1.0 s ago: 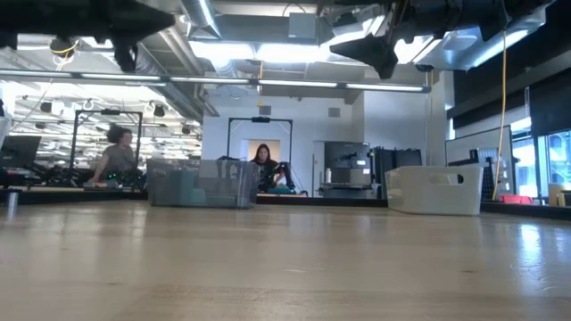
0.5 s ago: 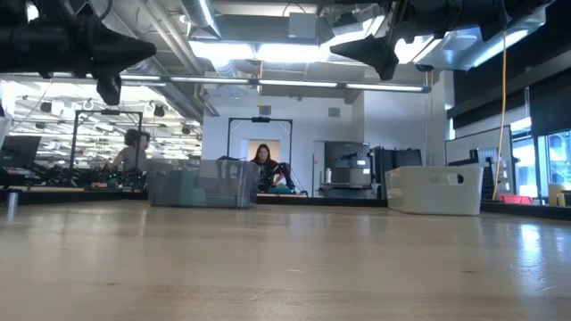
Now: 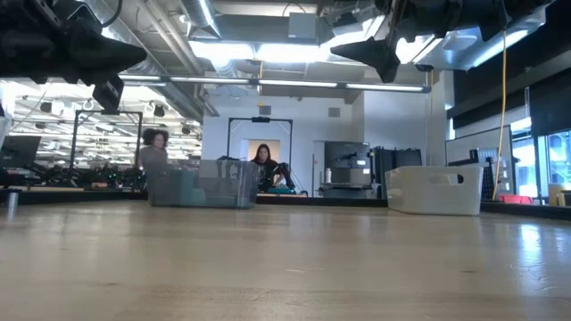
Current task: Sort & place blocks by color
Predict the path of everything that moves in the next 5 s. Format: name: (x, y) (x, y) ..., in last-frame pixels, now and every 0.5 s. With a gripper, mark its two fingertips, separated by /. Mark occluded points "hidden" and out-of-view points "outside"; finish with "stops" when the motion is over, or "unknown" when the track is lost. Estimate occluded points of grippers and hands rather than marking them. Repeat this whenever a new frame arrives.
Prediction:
robot's left gripper: (145, 55)/(145, 55) (145, 55)/(145, 55) (145, 55)/(145, 55) (145, 55)/(145, 55) (145, 55)/(145, 55) (139, 75)/(139, 75) stops
robot's right gripper: (333, 1)/(331, 51) (346, 23)/(344, 39) (412, 45)/(412, 45) (454, 98)/(454, 98) (455, 110)/(454, 112) (462, 57)/(460, 59) (472, 35)/(469, 37) stops

